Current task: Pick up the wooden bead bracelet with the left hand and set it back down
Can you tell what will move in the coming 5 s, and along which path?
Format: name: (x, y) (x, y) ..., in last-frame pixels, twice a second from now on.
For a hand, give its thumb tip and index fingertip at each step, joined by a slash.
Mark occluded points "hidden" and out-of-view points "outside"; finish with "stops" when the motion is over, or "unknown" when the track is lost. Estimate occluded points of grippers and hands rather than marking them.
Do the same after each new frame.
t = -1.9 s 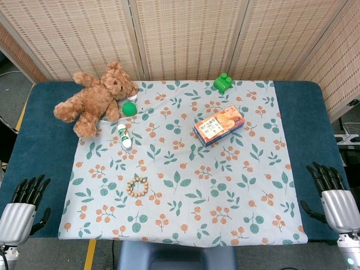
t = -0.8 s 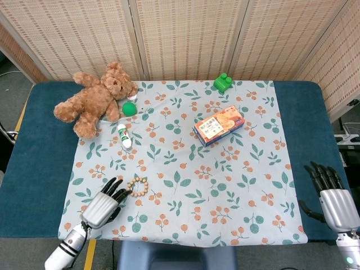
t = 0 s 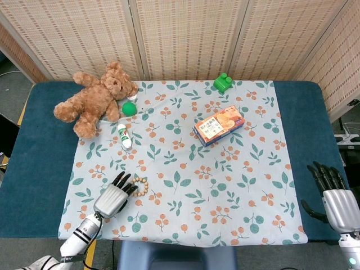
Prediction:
wooden bead bracelet: (137, 187) (136, 187) (135, 187) (132, 188) (126, 192) (121, 190) (111, 178) (91, 176) (101, 164) (103, 167) (108, 166)
left robot hand: (127, 200)/(138, 187) (128, 199)/(137, 192) (130, 198)/(137, 192) (130, 197)/(136, 193) (130, 195)/(133, 194) (128, 190)/(134, 186) (112, 180)/(114, 172) (89, 177)/(92, 170) (103, 170)/(102, 160) (106, 174)/(105, 164) (109, 166)/(114, 169)

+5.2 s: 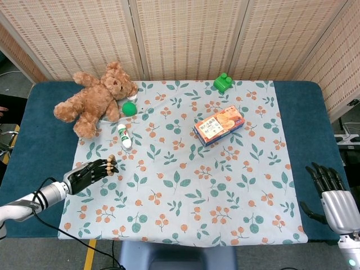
wooden bead bracelet: (110, 165) (110, 160) (110, 167) (114, 171) (116, 173) (117, 173) (118, 174) (119, 174) (120, 175) stops
left robot hand: (111, 163)/(118, 172) (92, 152)/(119, 163) (96, 158)/(119, 170) (102, 163)/(122, 174) (108, 166)/(124, 175) (113, 169)/(125, 176) (112, 170)/(126, 177) (114, 170)/(127, 178) (115, 171)/(128, 179) (107, 168)/(129, 179) (117, 173)/(128, 181)

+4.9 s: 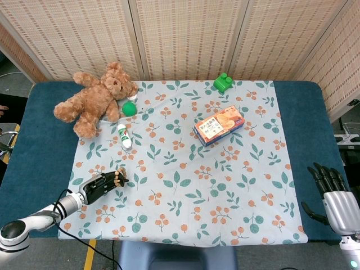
wooden bead bracelet: (120, 177) (120, 178) (120, 179) (121, 180) (119, 181) (118, 182) (119, 184) (117, 184) (119, 183) (126, 182) (131, 186)
left robot hand: (117, 173)/(128, 181) (117, 174)/(128, 181) (115, 175)/(129, 182) (117, 176)/(130, 183) (118, 177)/(130, 183) (117, 178)/(130, 184) (117, 180)/(131, 186) (115, 185)/(131, 189) (117, 193)/(130, 191) (125, 195)/(131, 188) (126, 196)/(132, 184)

